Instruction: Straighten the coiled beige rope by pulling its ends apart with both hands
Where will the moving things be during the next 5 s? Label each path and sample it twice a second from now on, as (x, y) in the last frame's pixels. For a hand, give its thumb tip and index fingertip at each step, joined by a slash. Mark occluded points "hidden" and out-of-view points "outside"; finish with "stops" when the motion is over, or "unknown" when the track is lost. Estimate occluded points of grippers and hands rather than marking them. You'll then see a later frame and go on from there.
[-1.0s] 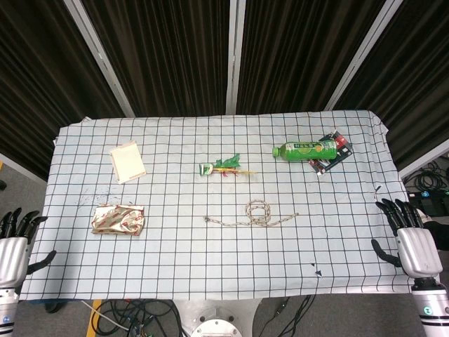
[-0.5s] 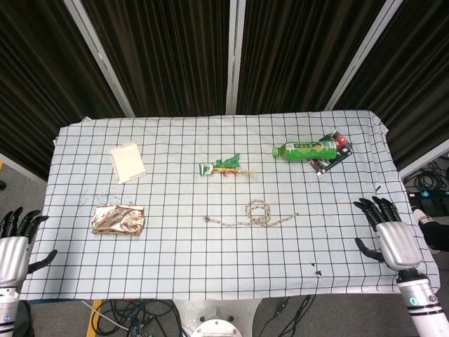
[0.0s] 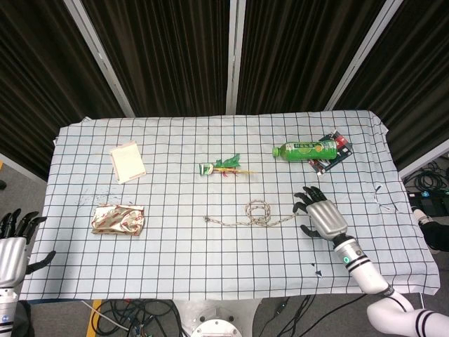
left hand: (55, 251)/(46, 218) (54, 251)/(45, 218) (53, 251)/(44, 218) (52, 251)/(43, 218) (52, 252)/(43, 218) (64, 245)/(58, 214) (118, 231)/(121, 206) (184, 229)/(191, 212) (211, 224)/(217, 214) (217, 225)/(220, 218) (217, 224)/(218, 220)
right hand: (302, 225)/(294, 212) (289, 221)/(286, 214) (287, 220)/(286, 215) (287, 219)/(283, 215) (286, 218)/(284, 216) (286, 217)/(283, 215) (283, 214)/(281, 211) (281, 211)/(279, 208) stops

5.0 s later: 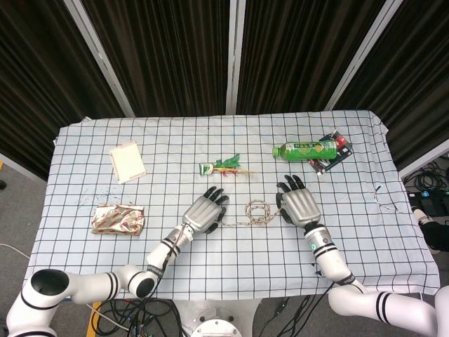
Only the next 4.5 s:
beige rope: (253, 214) (254, 214) (254, 214) (255, 211) (243, 204) (246, 202) (244, 205) stops
left hand: (217, 224)/(218, 220) (218, 223)/(218, 220) (218, 221)/(218, 219) (211, 217)/(212, 214) (156, 204)/(156, 201) (136, 204)/(136, 201) (140, 204)/(139, 201) (142, 205)/(145, 194) (129, 200)/(130, 169) (67, 224)/(60, 190)
right hand: (281, 210)/(279, 208) (283, 210)/(281, 208) (283, 209)/(281, 208) (292, 206)/(290, 204) (330, 202)/(329, 199) (354, 202)/(352, 199) (346, 203)/(344, 200) (342, 206)/(340, 199) (356, 205)/(357, 176) (384, 232)/(386, 199)

